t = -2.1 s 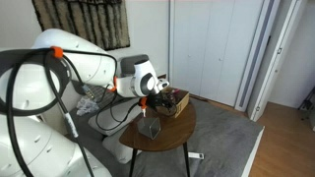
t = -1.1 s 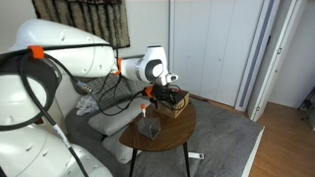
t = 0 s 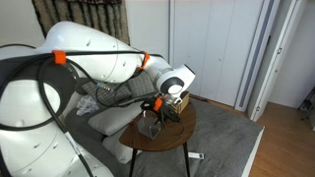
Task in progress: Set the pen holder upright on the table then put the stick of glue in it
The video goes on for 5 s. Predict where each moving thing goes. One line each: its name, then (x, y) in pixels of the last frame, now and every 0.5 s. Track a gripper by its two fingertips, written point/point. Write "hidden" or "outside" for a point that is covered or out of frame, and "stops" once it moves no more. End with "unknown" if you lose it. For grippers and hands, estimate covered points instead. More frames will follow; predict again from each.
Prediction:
gray mesh pen holder: (149, 127) (148, 127) (146, 126) (145, 125) (145, 125) (145, 125) (150, 123) (156, 119) (162, 117) (165, 119) (165, 120)
gripper: (155, 124)/(142, 115) (152, 125)/(142, 116) (150, 122)/(146, 118) (152, 118)/(151, 117) (156, 124)/(148, 117) (153, 126)/(146, 120) (150, 121)/(148, 120) (155, 115)/(154, 114) (157, 110)/(156, 110) (160, 114)/(159, 114) (158, 115)/(154, 116)

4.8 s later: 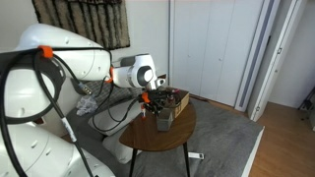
orange and white glue stick: (144, 112) (144, 112) (144, 112) (144, 112) (144, 112) (148, 115) (152, 118) (152, 119) stops
gripper: (158, 116)/(157, 116) (157, 111)/(149, 112) (147, 102)/(133, 105) (147, 104)/(133, 106) (150, 106)/(139, 107) (149, 106)/(145, 106) (152, 99)/(150, 100) (156, 104)/(147, 107) (157, 109)/(147, 115) (157, 113)/(148, 120) (157, 116)/(151, 123)

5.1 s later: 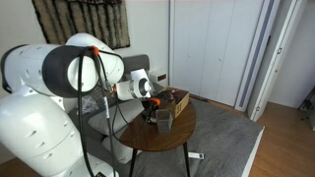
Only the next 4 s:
orange and white glue stick: (154, 120) (154, 114) (154, 107) (155, 101) (164, 104) (163, 109) (164, 123) stops
gripper: (157, 117)/(151, 123) (155, 120)/(152, 123) (153, 114)/(150, 117) (158, 101)/(154, 103) (166, 104)/(162, 106) (165, 108)/(161, 109) (166, 111)/(157, 113) (170, 106)/(156, 109) (173, 100)/(159, 103)

